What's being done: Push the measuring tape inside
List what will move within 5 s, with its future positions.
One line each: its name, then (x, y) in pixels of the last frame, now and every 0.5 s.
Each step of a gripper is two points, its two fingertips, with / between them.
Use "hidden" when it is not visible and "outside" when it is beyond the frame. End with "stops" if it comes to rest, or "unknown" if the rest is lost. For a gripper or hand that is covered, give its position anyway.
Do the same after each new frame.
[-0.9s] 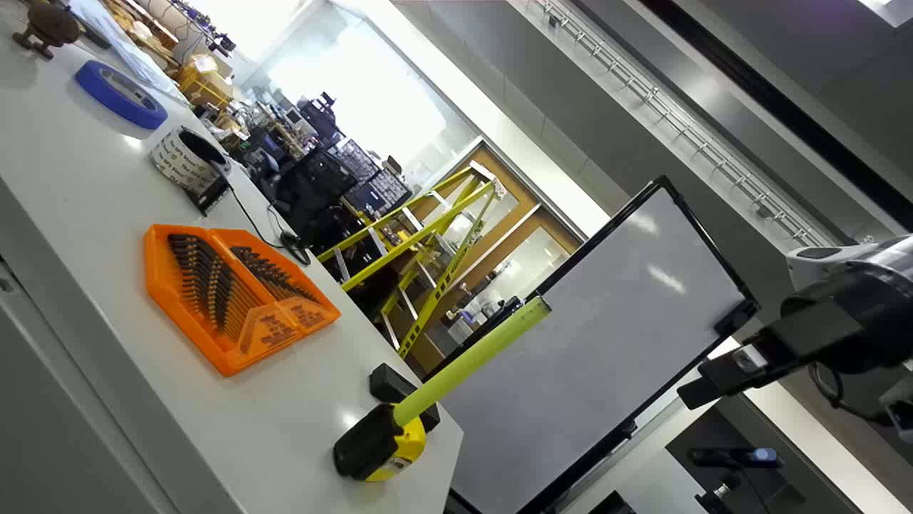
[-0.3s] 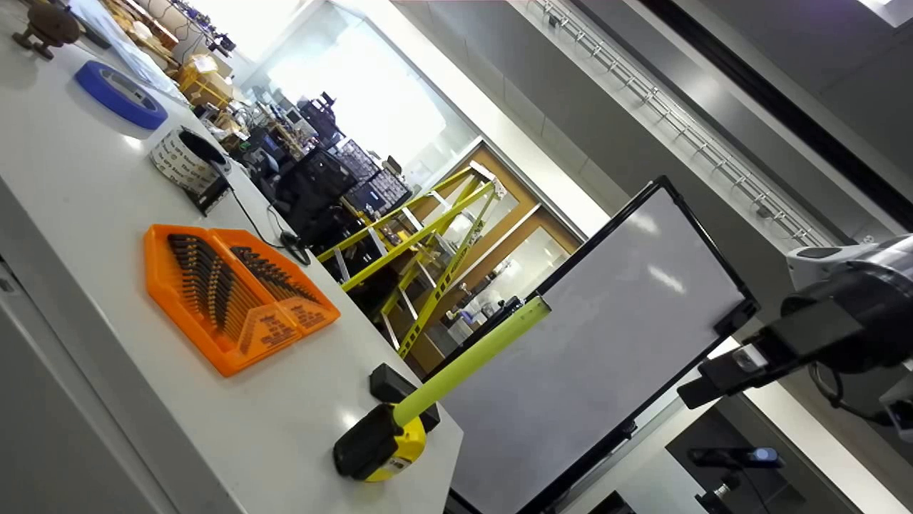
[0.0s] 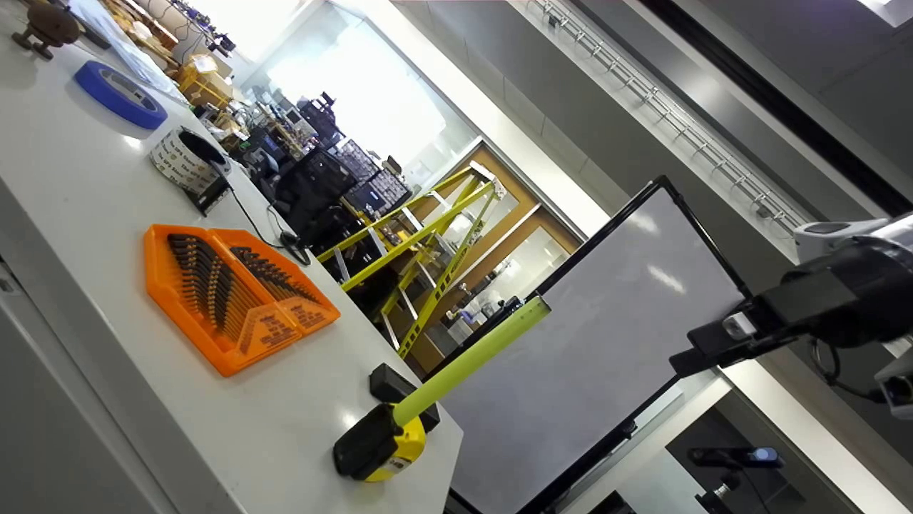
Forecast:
yellow and black measuring tape: (419, 405) (419, 405) (419, 405) (419, 405) (419, 405) (419, 405) (419, 405) (419, 405) (419, 406) (405, 418) (395, 428)
gripper: (676, 369)/(694, 347) (643, 305)/(637, 277) (610, 273)/(602, 254) (595, 265)/(595, 263) (593, 264)/(593, 263) (577, 277)/(577, 277) (564, 285)/(564, 285) (555, 292)/(555, 291) (546, 299)/(546, 299) (541, 307)/(541, 307) (526, 324)/(526, 323)

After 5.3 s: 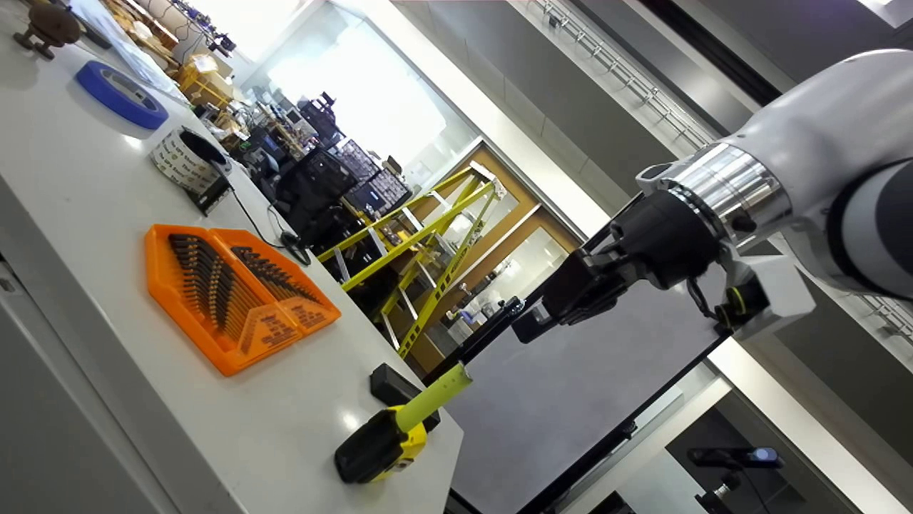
yellow and black measuring tape: (395, 430) (395, 430) (395, 430) (394, 431) (390, 433) (387, 437) (382, 442) stops
gripper: (516, 332)/(516, 332) (493, 349)/(493, 349) (473, 357)/(472, 356) (466, 373)/(465, 373) (455, 385)/(455, 384) (446, 389)/(446, 389) (429, 410)/(429, 410) (418, 413)/(417, 413) (405, 432)/(405, 432) (405, 429)/(405, 429) (474, 375)/(474, 375)

